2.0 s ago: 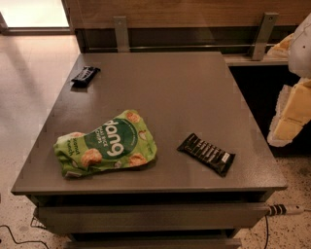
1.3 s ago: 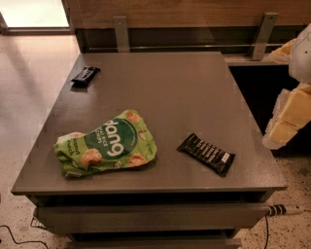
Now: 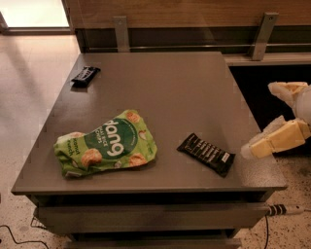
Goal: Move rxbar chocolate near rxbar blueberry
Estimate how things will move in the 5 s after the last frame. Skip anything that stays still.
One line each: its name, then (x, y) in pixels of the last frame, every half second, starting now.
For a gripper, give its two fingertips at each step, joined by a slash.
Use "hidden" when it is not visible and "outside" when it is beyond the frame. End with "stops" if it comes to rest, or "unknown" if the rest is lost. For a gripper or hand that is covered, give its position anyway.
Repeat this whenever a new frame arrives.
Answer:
robot gripper: (244, 153)/(270, 87) (240, 159)/(267, 94) (228, 179)/(257, 115) (221, 186)/(253, 125) (211, 188)/(244, 128) (200, 187)/(232, 128) (188, 186)/(221, 128) (188, 182)/(219, 129) (187, 172)/(212, 131) (192, 153)/(202, 137) (193, 149)/(203, 133)

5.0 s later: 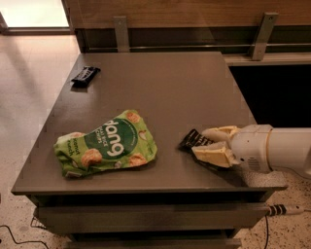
black chocolate RXBAR: (207, 149) (214, 121) (201, 89) (179, 68) (152, 62) (136, 64) (135, 64) (129, 64) (121, 66) (116, 67) (115, 69)
robot gripper: (193, 149)/(203, 133) (199, 121)/(208, 105) (187, 91)/(196, 75) (165, 70)/(174, 55) (139, 64)/(147, 51) (125, 66)/(132, 53) (124, 66)/(131, 54) (119, 66)/(126, 55) (111, 67)/(118, 57) (106, 68)/(113, 58) (102, 72)/(112, 57)

